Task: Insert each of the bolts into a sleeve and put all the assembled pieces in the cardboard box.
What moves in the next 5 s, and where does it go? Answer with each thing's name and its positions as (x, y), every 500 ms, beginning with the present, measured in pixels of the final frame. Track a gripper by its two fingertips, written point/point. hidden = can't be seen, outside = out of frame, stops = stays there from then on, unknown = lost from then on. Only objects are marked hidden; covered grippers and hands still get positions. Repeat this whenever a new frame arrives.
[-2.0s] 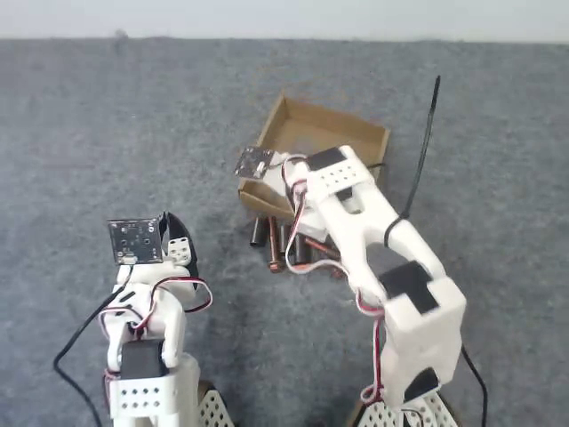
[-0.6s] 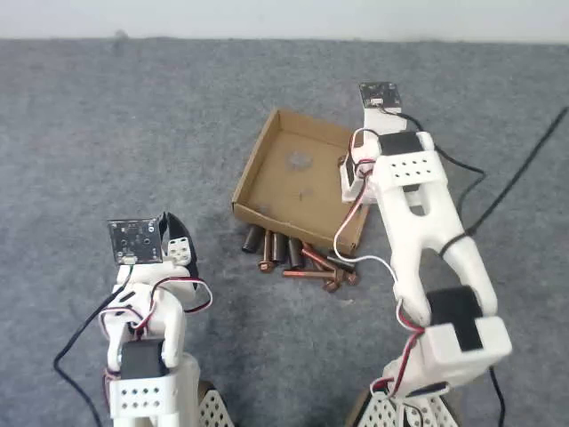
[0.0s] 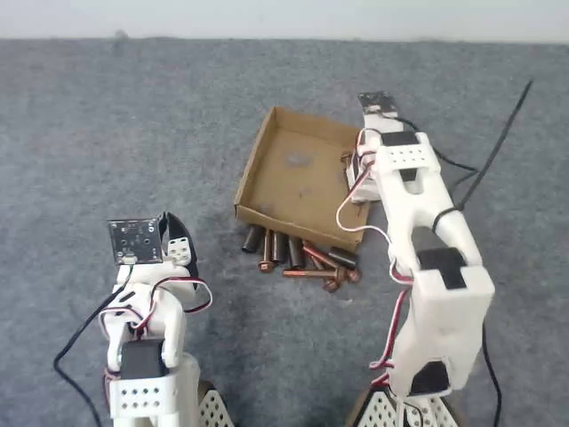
copper bolt with black sleeve: (350, 177) (339, 166) (316, 175) (325, 172) (325, 172) (324, 170) (323, 166) stops
left gripper: (163, 214)/(169, 213) (163, 214)/(169, 213) (163, 214)/(169, 213) (163, 214)/(169, 213) (163, 214)/(169, 213) (163, 214)/(169, 213) (163, 214)/(169, 213) (163, 214)/(169, 213) (163, 214)/(170, 213) (171, 213)/(178, 211) (209, 214)/(216, 213)
right gripper: (361, 192)/(373, 191) (361, 185)/(370, 181) (363, 183)/(373, 178) (361, 203)/(374, 196) (335, 249)/(353, 237) (334, 258)/(351, 244) (334, 257)/(349, 245) (351, 251)/(364, 244) (391, 243)/(405, 242) (434, 249)/(448, 251) (436, 248)/(450, 250)

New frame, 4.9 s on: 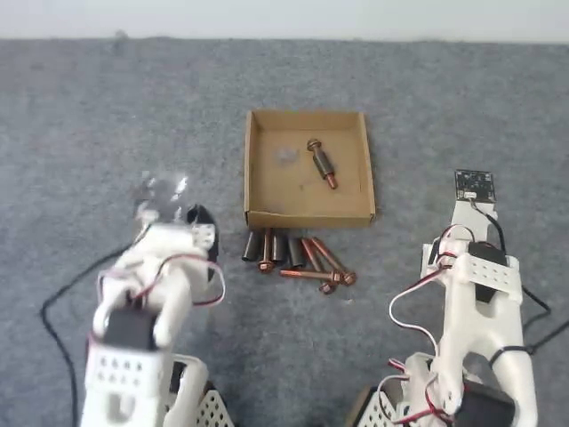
copper bolt: (333, 261) (333, 261) (333, 261) hidden (336, 258) (342, 253) (354, 248) (357, 246) stops
left gripper: (192, 208)/(199, 206) (276, 236)/(281, 243) (304, 269)/(307, 286) (311, 263)/(313, 283) (317, 259)/(319, 280) (321, 255)/(323, 272) (324, 255)/(326, 266) (324, 252)/(328, 262) (324, 246)/(328, 257) (324, 242)/(330, 251) (325, 237)/(332, 246)

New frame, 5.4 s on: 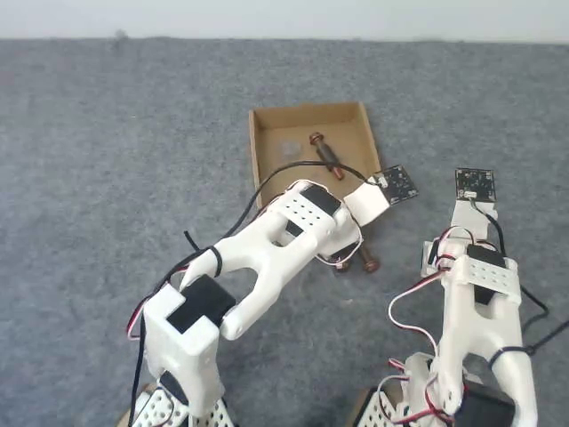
black sleeve: hidden hidden hidden hidden (417, 158) (371, 134) (337, 159) (311, 193) (295, 210) stops
copper bolt: hidden hidden hidden hidden (152, 205) (152, 204) (151, 202) (151, 199) (171, 185) (225, 164) (261, 159)
left gripper: (325, 233)/(333, 241) (311, 227)/(319, 234) (269, 219)/(278, 224) (193, 211)/(203, 211) (146, 206)/(157, 204) (145, 204)/(157, 203) (145, 203)/(157, 201) (144, 201)/(156, 199) (162, 185)/(174, 183) (213, 160)/(226, 160) (251, 152)/(264, 155)
right gripper: (436, 247)/(450, 249) (436, 247)/(450, 249) (433, 235)/(448, 237) (427, 204)/(443, 205) (408, 162)/(425, 162) (363, 137)/(380, 135) (328, 163)/(347, 159) (303, 198)/(322, 191) (288, 217)/(305, 208) stops

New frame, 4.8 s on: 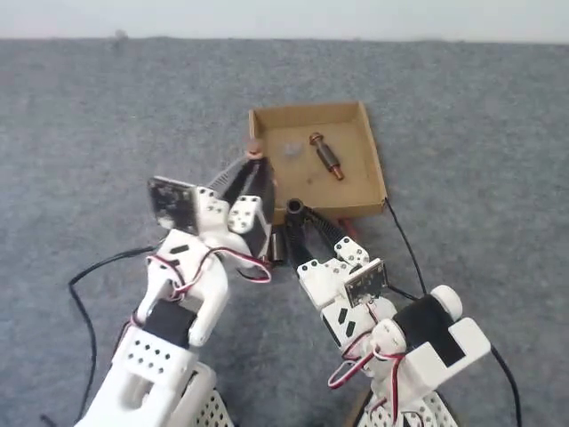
black sleeve: (294, 212) (290, 213) (297, 211) (331, 200) (354, 198) (377, 196) (391, 195) stops
copper bolt: (260, 161) (273, 158) (317, 165) (326, 163) (323, 164) (320, 165) (318, 165) (316, 164) (314, 163) (310, 163) (308, 162)
black sleeve: (294, 237) (294, 237) (294, 239) (295, 251) stops
left gripper: (250, 156)/(263, 158) (255, 149)/(267, 153) (261, 150)/(268, 151) (229, 142)/(242, 139) (257, 148)/(273, 146) (284, 155)/(304, 154) (301, 159)/(323, 159) (304, 161)/(323, 162) (304, 161)/(321, 162) (304, 161)/(317, 162) (301, 155)/(312, 156)
right gripper: (287, 218)/(304, 210) (283, 220)/(300, 212) (290, 217)/(307, 209) (323, 205)/(342, 198) (345, 202)/(364, 197) (367, 199)/(387, 196) (380, 197)/(401, 196) stops

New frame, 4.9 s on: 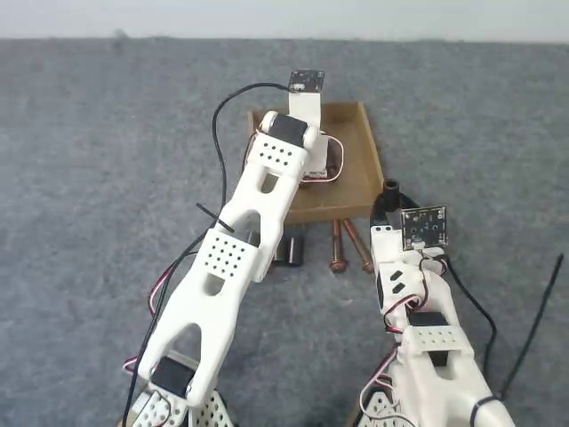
copper bolt: (308, 162) hidden hidden (208, 186) (201, 211) hidden hidden hidden hidden hidden hidden
left gripper: (303, 160)/(314, 161) (288, 138)/(299, 139) (247, 136)/(257, 137) (204, 180)/(214, 180) (195, 210)/(206, 209) (192, 216)/(203, 215) (194, 220)/(205, 219) (211, 237)/(221, 237) (186, 223)/(197, 221) (168, 212)/(179, 209) (152, 202)/(162, 198)

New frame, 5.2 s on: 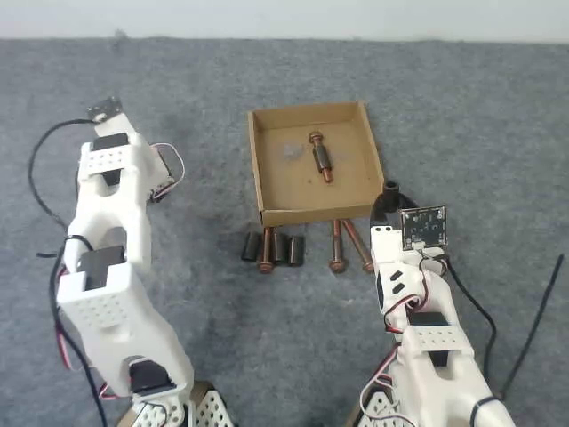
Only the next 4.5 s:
copper bolt: hidden hidden (144, 187) (143, 182) (145, 187) (160, 208) (186, 221) (197, 227) stops
left gripper: (146, 197)/(156, 193) (133, 196)/(142, 196) (123, 194)/(133, 193) (126, 189)/(136, 175) (129, 192)/(136, 181) (148, 200)/(158, 193) (178, 209)/(190, 205) (188, 206)/(204, 203) (188, 210)/(204, 207) (193, 206)/(205, 204)

